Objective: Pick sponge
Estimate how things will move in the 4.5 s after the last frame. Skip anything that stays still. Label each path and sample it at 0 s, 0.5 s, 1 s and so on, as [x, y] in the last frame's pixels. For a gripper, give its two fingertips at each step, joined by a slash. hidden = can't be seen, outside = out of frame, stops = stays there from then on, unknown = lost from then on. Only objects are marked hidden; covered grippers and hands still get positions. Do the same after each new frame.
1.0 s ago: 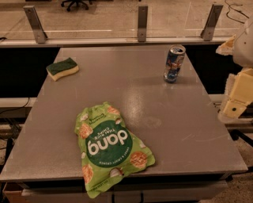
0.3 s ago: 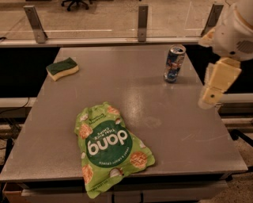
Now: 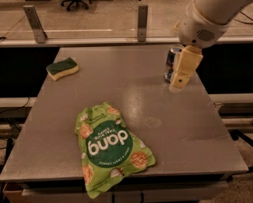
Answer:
robot gripper: [174, 90]/[174, 29] [141, 76]/[140, 24] [122, 70]/[123, 24] [104, 74]/[109, 32] [85, 76]/[95, 40] [72, 77]/[84, 46] [62, 78]/[76, 50] [56, 79]/[69, 55] [55, 80]/[62, 63] [55, 77]/[61, 64]

